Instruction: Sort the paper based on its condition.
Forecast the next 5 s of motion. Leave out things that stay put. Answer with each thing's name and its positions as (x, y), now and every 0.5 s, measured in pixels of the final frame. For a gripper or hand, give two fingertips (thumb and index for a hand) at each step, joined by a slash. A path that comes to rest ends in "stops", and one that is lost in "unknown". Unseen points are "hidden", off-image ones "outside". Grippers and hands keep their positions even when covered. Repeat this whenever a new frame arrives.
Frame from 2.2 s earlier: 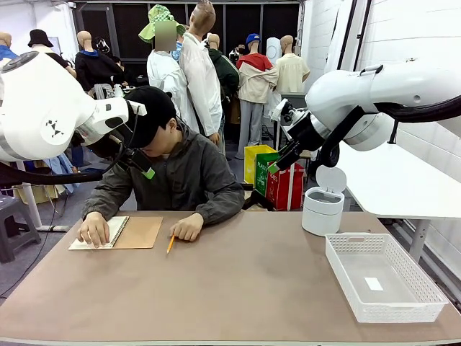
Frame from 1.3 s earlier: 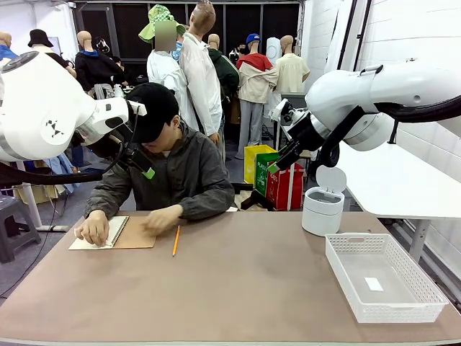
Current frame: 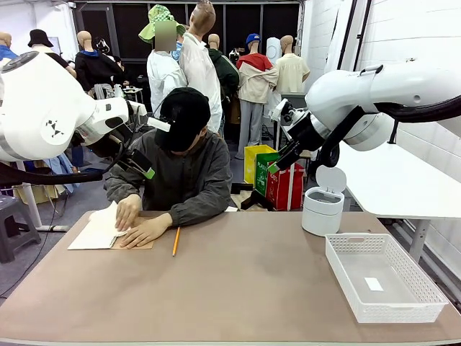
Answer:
white notebook paper sheet: (109, 220) (131, 202) (142, 192) (136, 196) (122, 205) (124, 208) (129, 210) (136, 214) (139, 210) (147, 204) (147, 194)
hand on the left: (131, 223)/(125, 229) (153, 196)/(152, 202) (151, 181)/(150, 186) (125, 188)/(127, 194) (97, 192)/(112, 205) (108, 203)/(117, 210) (122, 210)/(125, 214) (137, 209)/(135, 214) (131, 202)/(127, 215) (141, 194)/(141, 200) (141, 194)/(147, 205)
hand on the right: (128, 231)/(121, 244) (128, 231)/(121, 244) (129, 230)/(123, 243) (134, 224)/(130, 233) (143, 213)/(141, 217) (144, 212)/(140, 217) (144, 213)/(140, 219) (145, 214)/(142, 223) (140, 206)/(141, 212) (144, 197)/(139, 205) (142, 188)/(134, 196)

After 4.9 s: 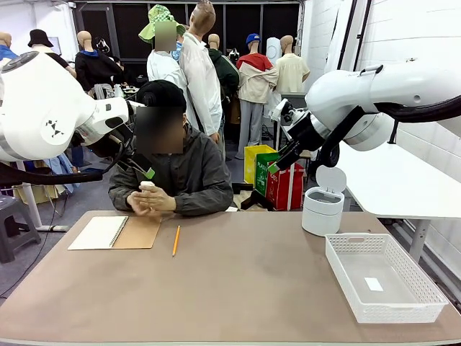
white notebook paper sheet: (148, 194) (144, 195) (146, 194) (145, 190) (151, 190) (150, 190) (185, 202) (232, 265) (220, 268) stops
orange pencil: (176, 241) (176, 241) (176, 241) (176, 241) (176, 241) (176, 241) (176, 241) (176, 241) (176, 241) (162, 226) (144, 211)
hand on the left: (140, 195)/(146, 209) (144, 190)/(150, 191) (142, 186)/(152, 195) (135, 179)/(143, 186) (145, 178)/(153, 188) (144, 180)/(154, 190) (143, 185)/(143, 200) (141, 205)/(139, 213) (141, 205)/(140, 213) (138, 201)/(141, 211) (131, 198)/(137, 209)
hand on the right: (142, 187)/(134, 196) (140, 188)/(135, 197) (143, 184)/(138, 192) (142, 182)/(135, 192) (150, 177)/(144, 187) (143, 179)/(138, 189) (176, 193)/(177, 203) (221, 249)/(238, 252) (176, 220)/(189, 226) (167, 211)/(172, 219) (156, 203)/(154, 211)

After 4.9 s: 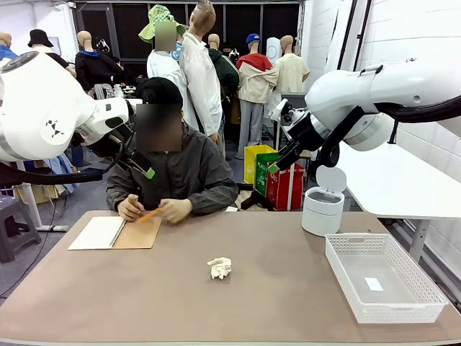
orange pencil: (151, 214) (115, 197) (95, 198) (89, 219) (89, 224) (90, 223) (91, 222) stops
hand on the left: (135, 198)/(143, 210) (118, 197)/(114, 204) (97, 203)/(102, 209) (100, 228)/(105, 228) (102, 234)/(105, 234) stops
hand on the right: (160, 205)/(158, 213) (140, 195)/(138, 204) (116, 224)/(112, 231) (117, 227)/(111, 236) (113, 231)/(107, 241) stops
robot's right gripper: (279, 158)/(270, 172) (263, 175)/(256, 191) (248, 204)/(243, 221) (247, 206)/(242, 223) (242, 213)/(237, 230) (234, 233)/(230, 251) (223, 245)/(220, 264) (224, 251)/(222, 270) (221, 256)/(219, 274) stops

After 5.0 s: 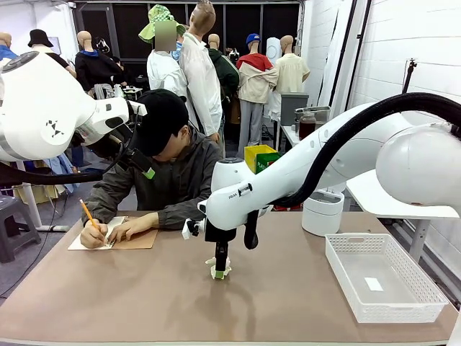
white notebook paper sheet: (220, 268) (221, 269) (223, 260) (251, 216) (270, 192) (274, 188) (294, 185) (309, 181) (315, 182) (321, 185) (323, 188)
robot's right gripper: (221, 259)/(219, 277) (221, 266)/(220, 276) (221, 266)/(220, 269) (248, 218)/(248, 221) (274, 190)/(272, 193) (273, 189)/(272, 192) (294, 186)/(292, 189) (309, 180)/(307, 183) (314, 182)/(312, 185) (321, 185)/(319, 187) (324, 187)/(322, 190)

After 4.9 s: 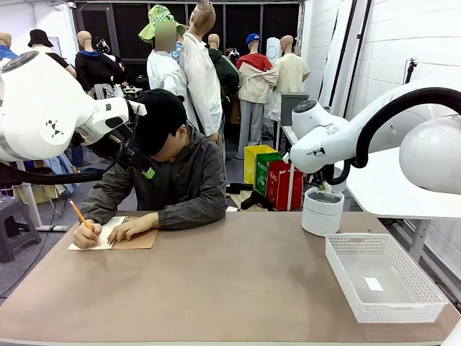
robot's right gripper: (324, 187)/(322, 190) (325, 186)/(322, 190) (327, 180)/(317, 193) (327, 176)/(315, 193) (327, 176)/(315, 193) (327, 176)/(315, 193) (327, 176)/(315, 193) (319, 173)/(305, 188) (292, 167)/(279, 180) (279, 172)/(267, 183) (278, 167)/(266, 179)

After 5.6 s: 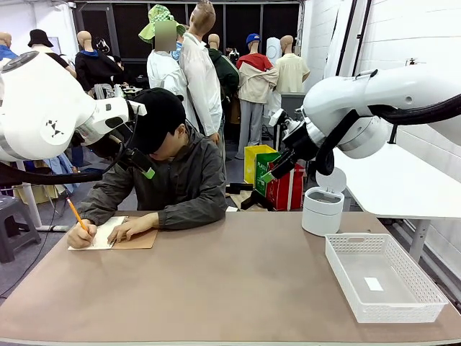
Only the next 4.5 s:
orange pencil: (80, 220) (81, 220) (81, 220) (81, 219) (81, 219) (75, 219) (67, 217) (68, 217) (73, 220) (75, 221)
hand on the left: (90, 237)/(95, 234) (91, 237)/(96, 234) (91, 237)/(96, 234) (90, 237)/(95, 234) (89, 237)/(94, 234) (86, 236)/(91, 234) (78, 234)/(83, 232) (78, 234)/(83, 232) (84, 236)/(88, 234) (85, 238)/(89, 235)

